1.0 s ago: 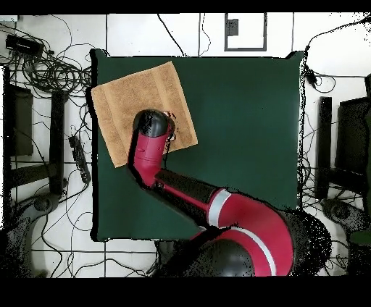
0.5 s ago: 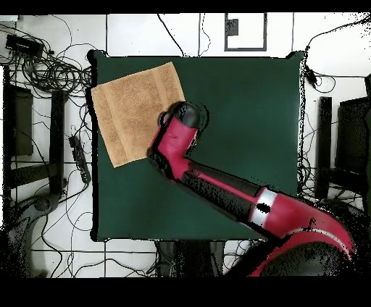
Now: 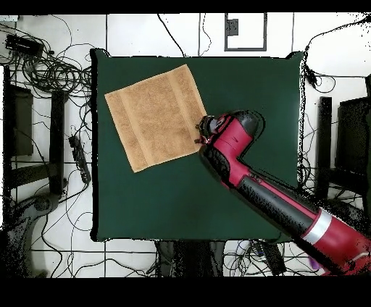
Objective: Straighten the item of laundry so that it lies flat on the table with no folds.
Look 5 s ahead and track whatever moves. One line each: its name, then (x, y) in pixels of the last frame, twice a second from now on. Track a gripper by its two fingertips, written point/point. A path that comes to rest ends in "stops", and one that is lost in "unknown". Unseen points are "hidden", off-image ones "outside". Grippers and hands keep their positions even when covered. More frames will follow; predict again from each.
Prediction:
tan square towel: (160, 119) (161, 119) (162, 119) (162, 119) (163, 119) (163, 119) (163, 119) (168, 121) stops
gripper: (199, 128)/(197, 139) (199, 129)/(201, 139) (198, 128)/(200, 139) (198, 128)/(200, 138) (200, 128)/(202, 138) (199, 128)/(203, 138) (200, 128)/(203, 138) (204, 127)/(208, 137) (232, 120)/(238, 130) (226, 105)/(235, 114) (213, 99)/(223, 107)

